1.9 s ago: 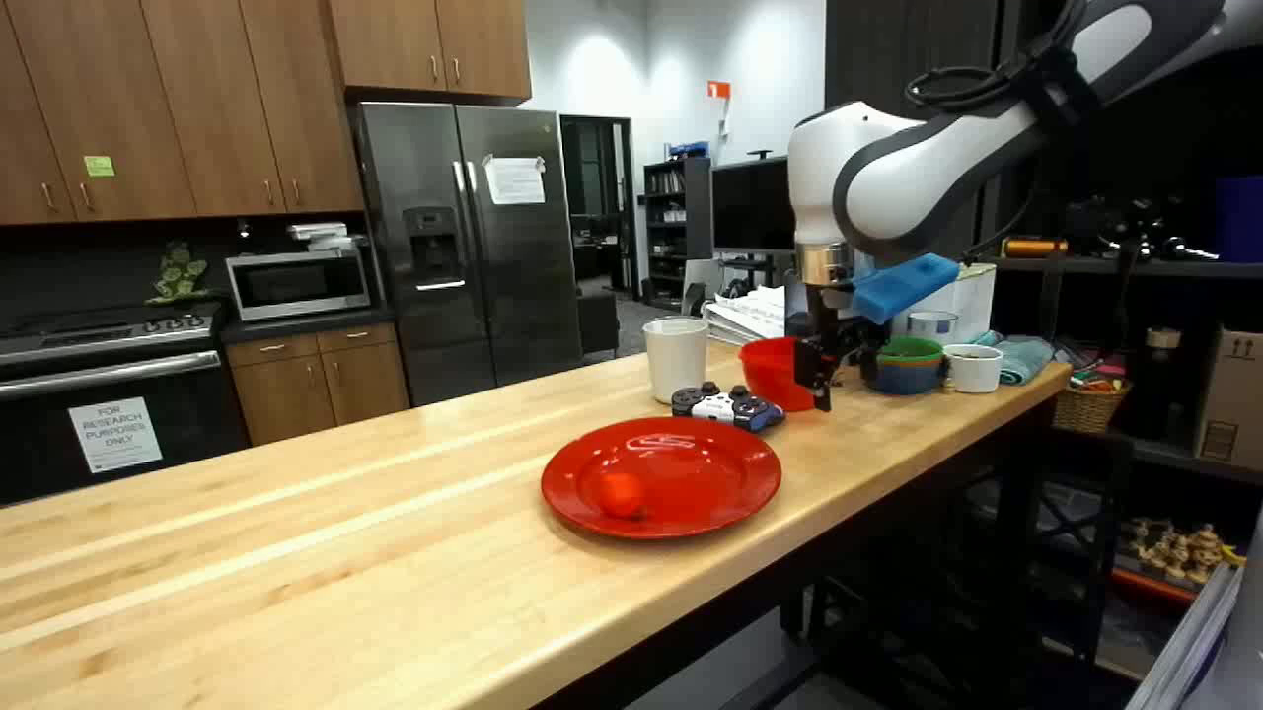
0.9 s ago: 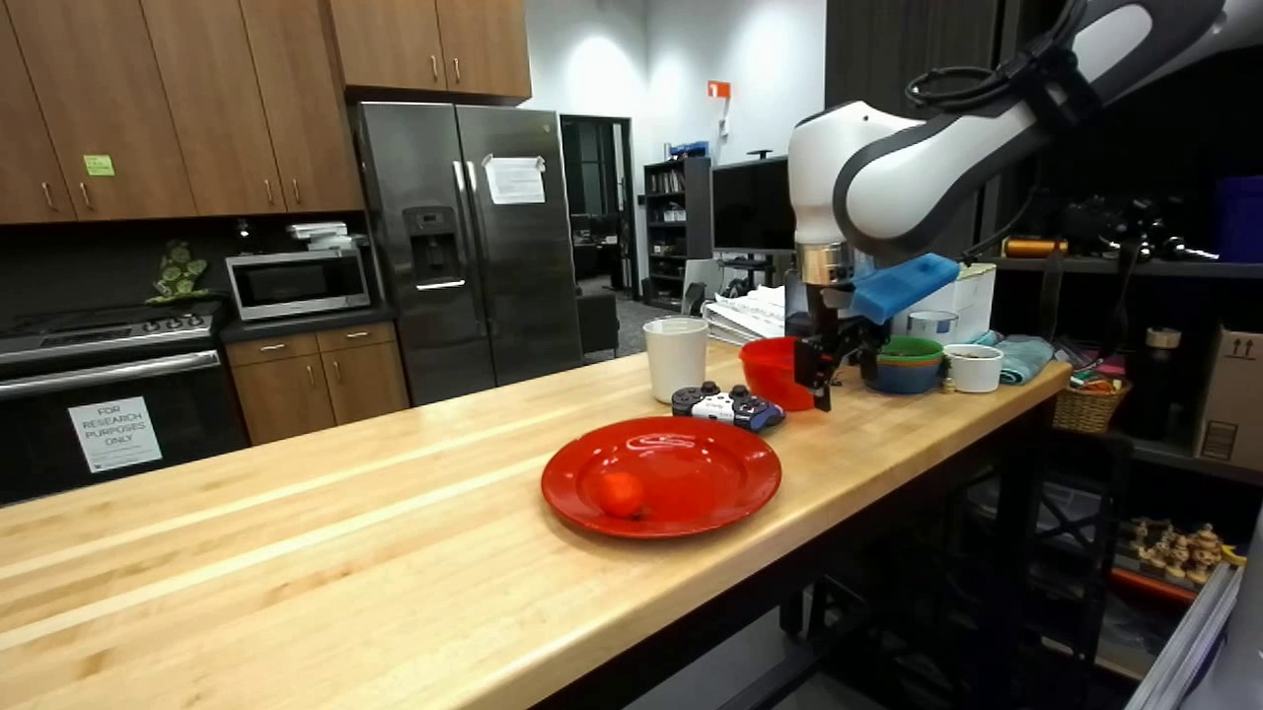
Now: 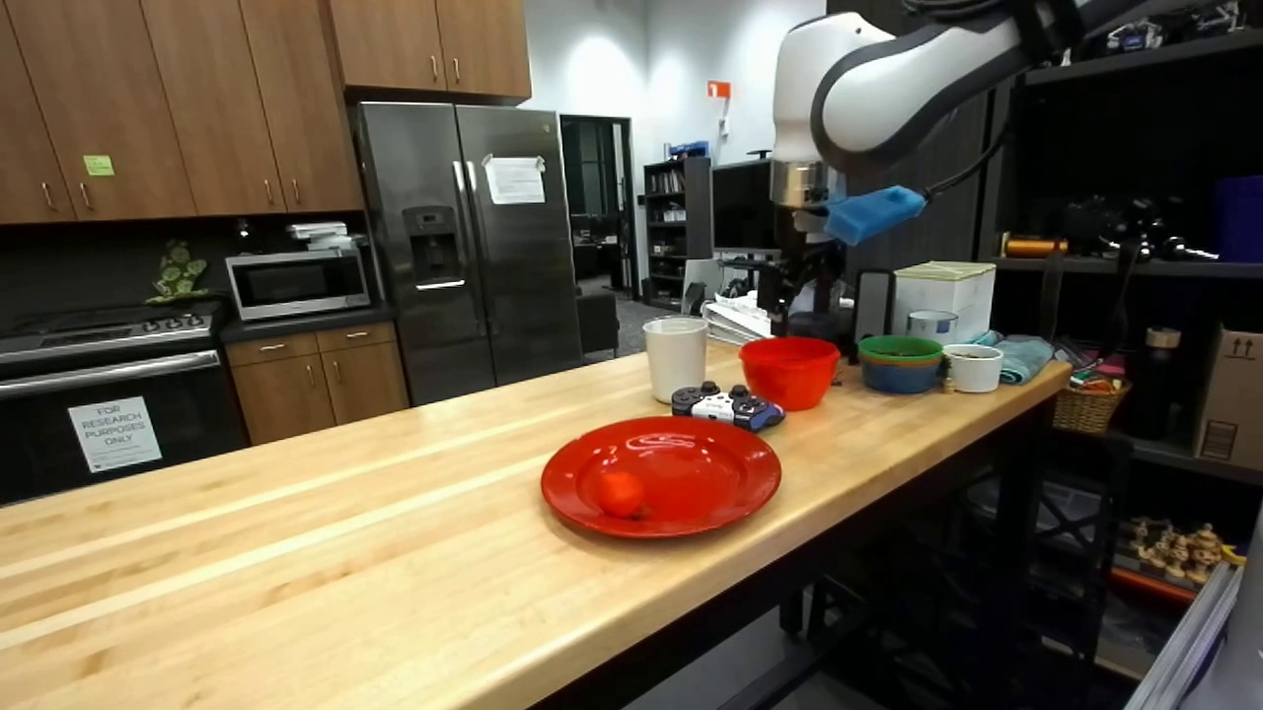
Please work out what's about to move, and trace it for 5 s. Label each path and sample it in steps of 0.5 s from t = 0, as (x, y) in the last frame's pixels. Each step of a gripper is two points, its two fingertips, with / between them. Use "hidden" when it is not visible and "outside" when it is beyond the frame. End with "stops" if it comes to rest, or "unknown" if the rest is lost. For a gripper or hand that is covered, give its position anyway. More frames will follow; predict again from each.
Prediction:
gripper: (818, 313)/(779, 335) (747, 315)/(714, 331) (691, 351)/(670, 371) (673, 391)/(666, 414) (665, 422)/(671, 446) (640, 459)/(639, 493) (610, 468)/(599, 513) (636, 461)/(624, 510) (642, 457)/(627, 503) (623, 451)/(600, 490) (619, 463)/(593, 500)

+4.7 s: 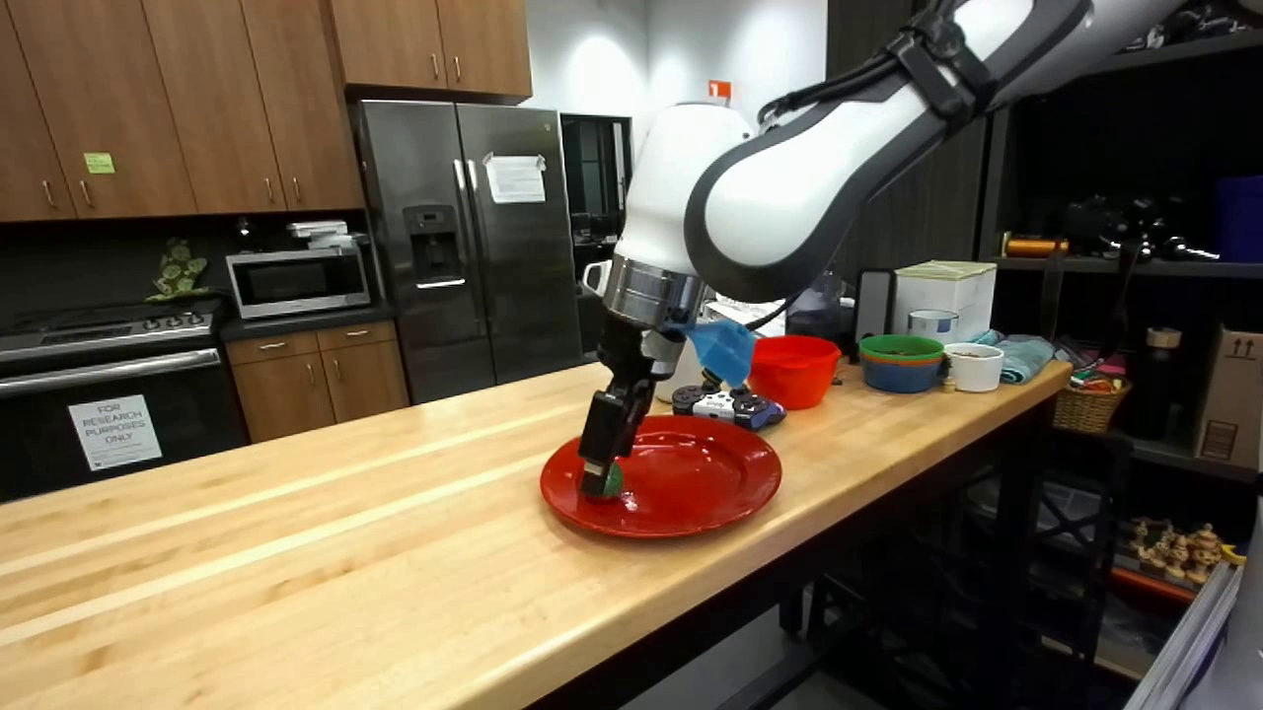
gripper: (619, 456)/(592, 492) (614, 470)/(586, 507) (609, 479)/(580, 516) (594, 489)/(578, 509) (587, 495)/(582, 501) (602, 473)/(582, 495) (612, 439)/(582, 469) (648, 415)/(630, 440) (660, 434)/(646, 460) (649, 471)/(634, 497) (625, 482)/(606, 508)

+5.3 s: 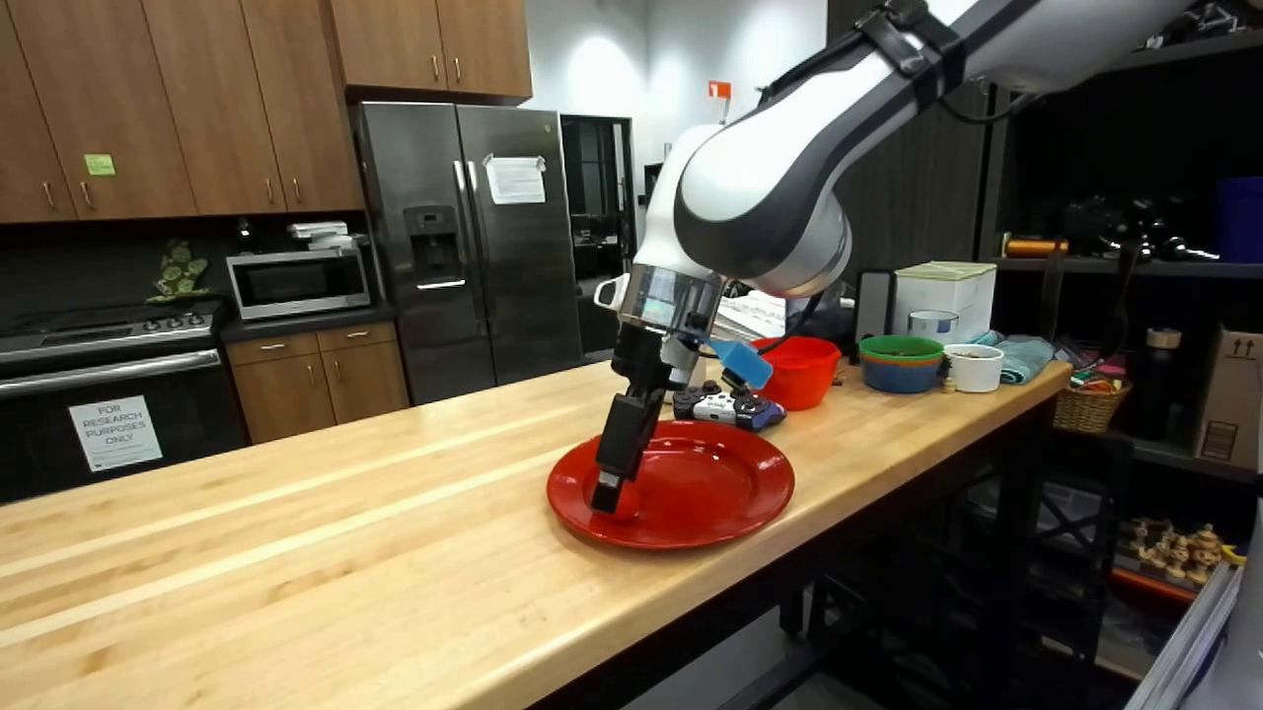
red toy tomato: (612, 495) (614, 495) (612, 495) (616, 497) (639, 502) (685, 505) (665, 503) stops
gripper: (622, 482)/(603, 509) (633, 486)/(617, 518) (626, 487)/(609, 518) (617, 492)/(599, 523) (613, 503)/(599, 528) (609, 508)/(600, 523) (634, 468)/(620, 498) (673, 452)/(661, 482) (664, 415)/(645, 441) (678, 415)/(665, 441) (702, 448)/(697, 469)

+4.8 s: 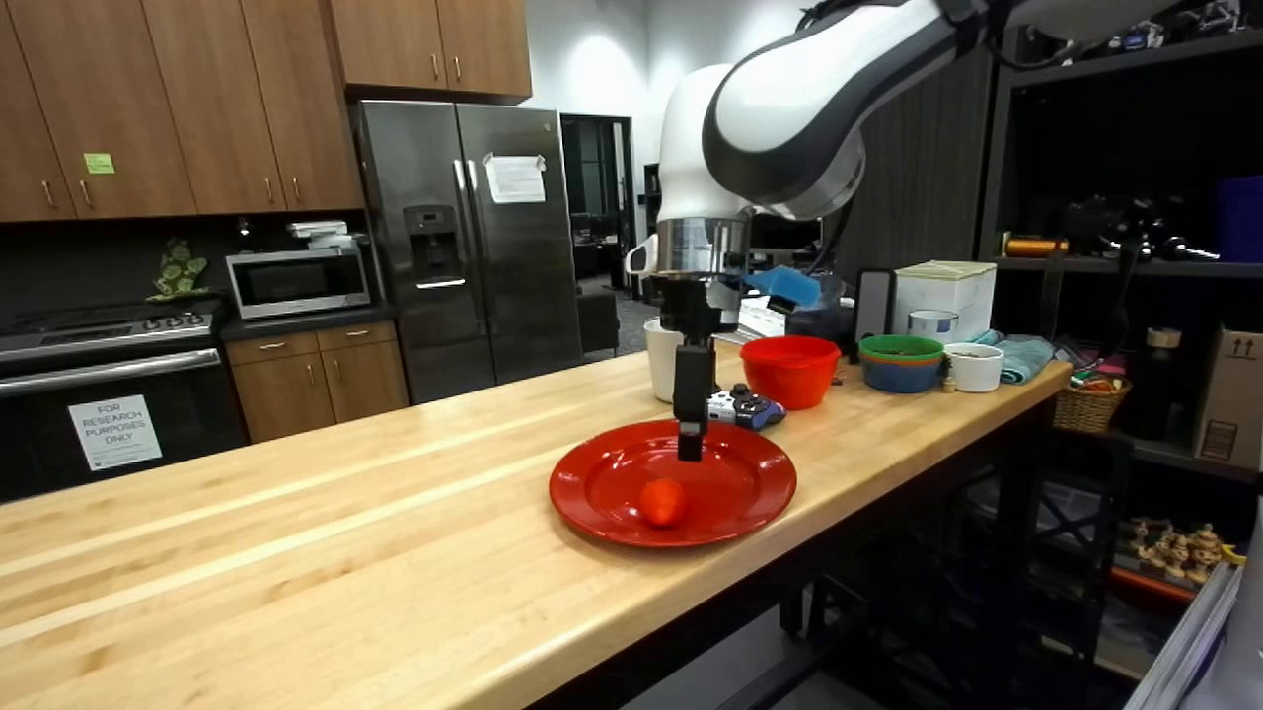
red toy tomato: (663, 503) (663, 503) (656, 499) (647, 493) (641, 493) (641, 493) (636, 495) (629, 486) (625, 479) (622, 474) (620, 470)
red plate: (673, 483) (673, 483) (671, 478) (669, 471) (667, 471) (667, 471) (665, 473) (662, 467) (658, 462) stops
gripper: (696, 437)/(689, 461) (696, 468)/(696, 487) (683, 500)/(684, 535) (668, 485)/(664, 527) (659, 477)/(650, 520) (650, 478)/(638, 519) (651, 498)/(639, 540) (638, 486)/(624, 529) (628, 477)/(613, 518) (618, 491)/(611, 511) (622, 480)/(610, 512)

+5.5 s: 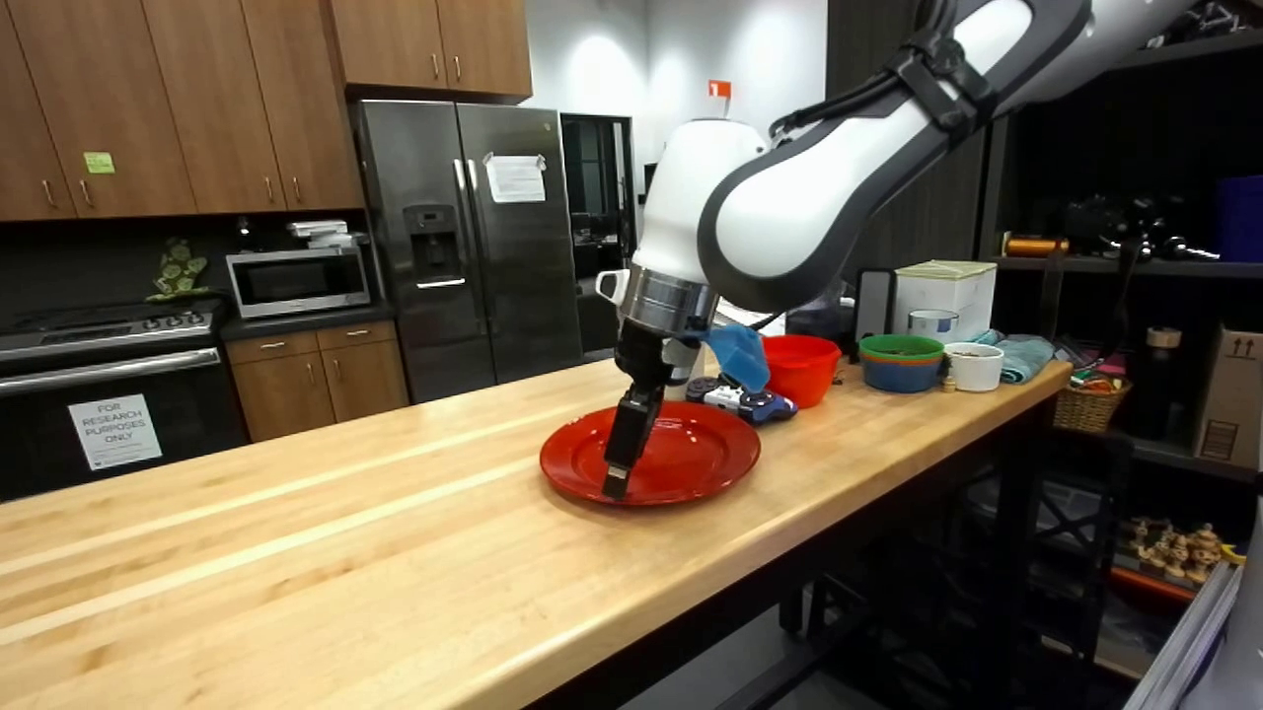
red toy tomato: (618, 465) (618, 465) (618, 465) (618, 465) (612, 464) (603, 461) (596, 457) (596, 453) (600, 444) (623, 425) (668, 392)
gripper: (631, 458)/(613, 496) (633, 411)/(611, 444) (638, 395)/(617, 436) (642, 411)/(622, 456) (638, 418)/(615, 462) (631, 417)/(606, 462) (628, 404)/(600, 449) (617, 419)/(599, 447) (615, 422)/(599, 446) (630, 424)/(616, 444) (675, 385)/(661, 403)

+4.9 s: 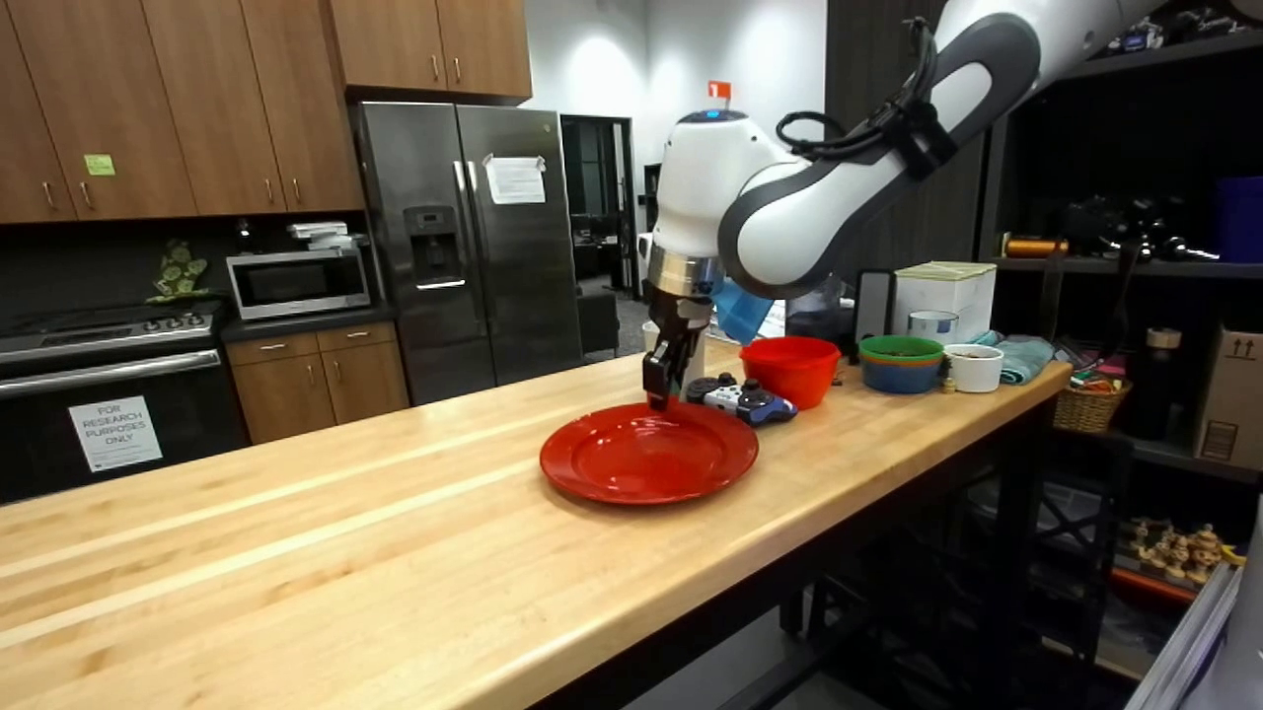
red toy tomato: (663, 396) (699, 359) (741, 325) (823, 311) (871, 303) (896, 319) hidden hidden hidden hidden hidden
gripper: (671, 389)/(657, 408) (699, 356)/(685, 373) (748, 317)/(734, 336) (834, 299)/(816, 321) (883, 289)/(862, 314) (917, 302)/(895, 328) (937, 298)/(913, 322) (919, 310)/(892, 330) (910, 311)/(883, 329) (905, 316)/(878, 334) (912, 311)/(865, 344)

